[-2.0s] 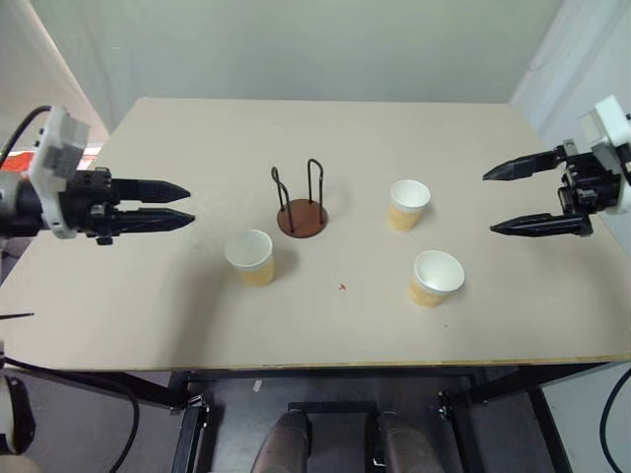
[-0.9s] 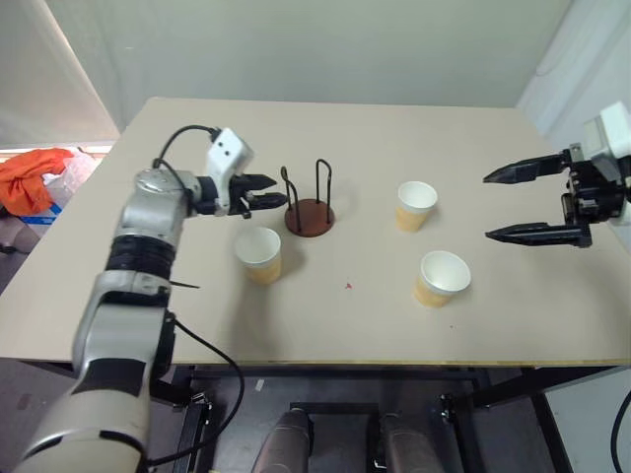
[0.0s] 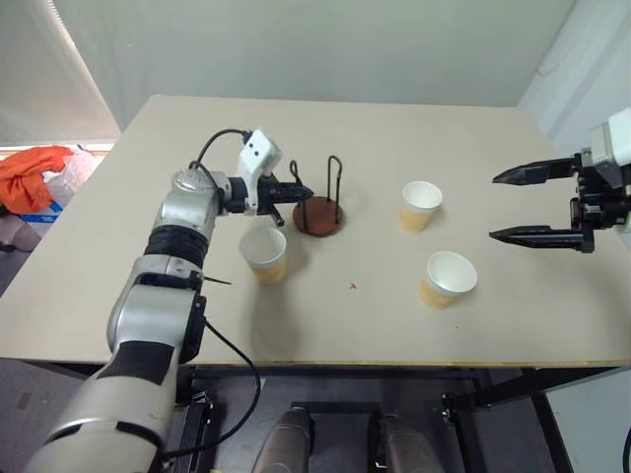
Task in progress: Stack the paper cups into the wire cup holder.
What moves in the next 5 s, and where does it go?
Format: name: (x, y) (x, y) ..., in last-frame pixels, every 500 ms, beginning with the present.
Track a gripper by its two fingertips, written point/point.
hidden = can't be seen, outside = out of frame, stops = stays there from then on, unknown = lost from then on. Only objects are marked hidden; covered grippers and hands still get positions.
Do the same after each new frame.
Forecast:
wire cup holder with wooden base: (317, 201) (357, 256) (355, 278) (352, 278) (348, 280) (344, 281) (341, 281) stops
white and tan paper cup: (448, 279) (446, 278) (443, 276) (443, 277) (441, 278) (415, 258) (384, 233) (357, 234) (339, 267) stops
white and tan paper cup: (420, 206) (416, 206) (414, 206) (414, 206) (411, 206) (407, 205) (403, 204) stops
white and tan paper cup: (264, 255) (262, 257) (259, 256) (258, 257) (255, 258) (250, 260) (247, 261) (245, 262) stops
left gripper: (313, 191)/(314, 193) (348, 245)/(351, 249) (350, 269)/(353, 273) (321, 257)/(328, 299) (277, 224)/(279, 283) (262, 212)/(266, 273) (251, 211)/(257, 271) (246, 212)/(253, 272) (238, 185)/(254, 241) (234, 152)/(260, 200) (251, 160)/(275, 206)
right gripper: (492, 181)/(488, 234) (479, 215)/(482, 268) (453, 234)/(457, 284) (450, 241)/(455, 288) (431, 269)/(442, 315) (410, 258)/(415, 290) (390, 238)/(388, 260) (370, 234)/(369, 253) (356, 211)/(367, 244) (366, 174)/(374, 216) (390, 199)/(388, 218)

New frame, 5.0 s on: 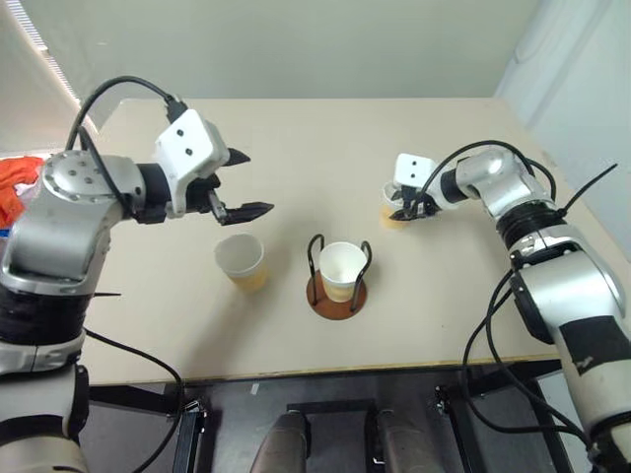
white and tan paper cup: (341, 271) (340, 271) (339, 270) (338, 269) (337, 269) (338, 269) (338, 269) (339, 269) (345, 269) (346, 269) (354, 270)
white and tan paper cup: (399, 205) (392, 175) (344, 205) (350, 227) (340, 256) (338, 262) (338, 262) (339, 262) (346, 263) (347, 263) (355, 264)
white and tan paper cup: (242, 262) (242, 262) (242, 262) (241, 262) (239, 262) (239, 262) (239, 262) (240, 261) (272, 226) (318, 195) (343, 206)
left gripper: (251, 160)/(275, 206) (245, 161)/(268, 209) (218, 186)/(229, 242) (220, 196)/(233, 250) (214, 209)/(224, 263) (220, 226)/(221, 277) (243, 250)/(236, 291) (244, 265)/(246, 281) (265, 230)/(273, 243) (305, 201)/(313, 218) (333, 213)/(337, 228)
right gripper: (390, 199)/(388, 218) (391, 178)/(385, 188) (355, 213)/(350, 228) (358, 238)/(356, 251) (345, 239)/(366, 274) (329, 213)/(348, 264) (316, 182)/(314, 235) (322, 179)/(316, 234) (400, 214)/(398, 268) (456, 227)/(448, 283) (485, 241)/(472, 298)

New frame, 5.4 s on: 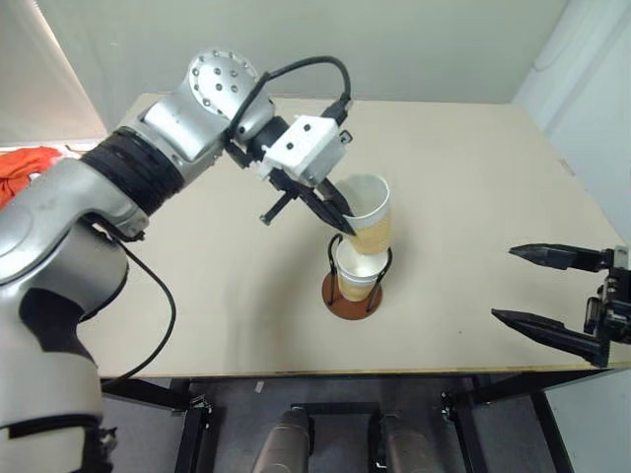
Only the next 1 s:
white and tan paper cup: (363, 214) (361, 235) (361, 254)
left gripper: (356, 223)/(357, 236) (356, 219)/(348, 242) (360, 211)/(340, 244)
right gripper: (509, 251)/(491, 310) (496, 243)/(480, 302) (482, 234)/(469, 292)

